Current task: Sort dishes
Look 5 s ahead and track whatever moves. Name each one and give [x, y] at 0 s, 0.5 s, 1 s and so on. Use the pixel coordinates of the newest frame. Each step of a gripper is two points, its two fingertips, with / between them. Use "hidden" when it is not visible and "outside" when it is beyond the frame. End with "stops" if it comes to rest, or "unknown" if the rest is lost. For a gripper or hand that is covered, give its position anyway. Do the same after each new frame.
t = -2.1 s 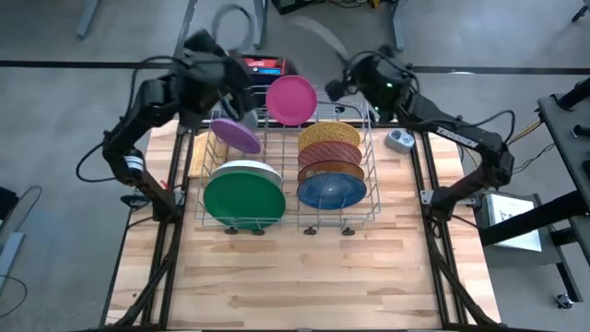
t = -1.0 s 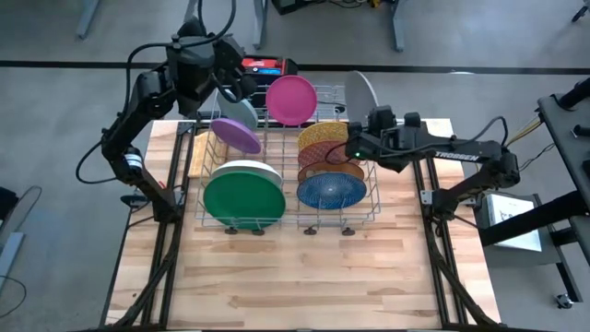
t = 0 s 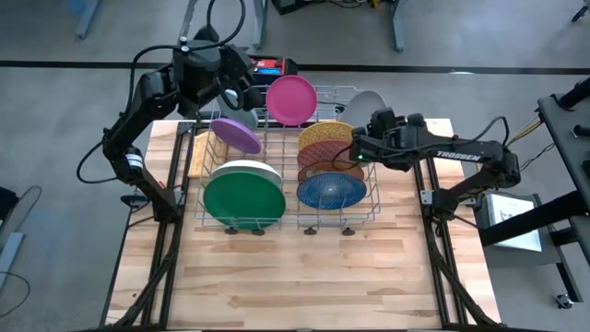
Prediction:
left gripper: [239, 91]/[249, 101] [263, 155]/[267, 166] [287, 219]/[286, 231] [279, 221]/[277, 232] [226, 183]/[226, 196] [212, 169]/[210, 183] [180, 127]/[183, 131] [174, 118]/[183, 123] [172, 106]/[183, 110] [175, 105]/[179, 106] [175, 104]/[178, 105]
right gripper: [372, 127]/[361, 125] [360, 171]/[353, 175] [348, 216]/[345, 224] [325, 225]/[325, 231] [358, 214]/[358, 217] [379, 205]/[379, 207] [375, 201]/[375, 204] stops

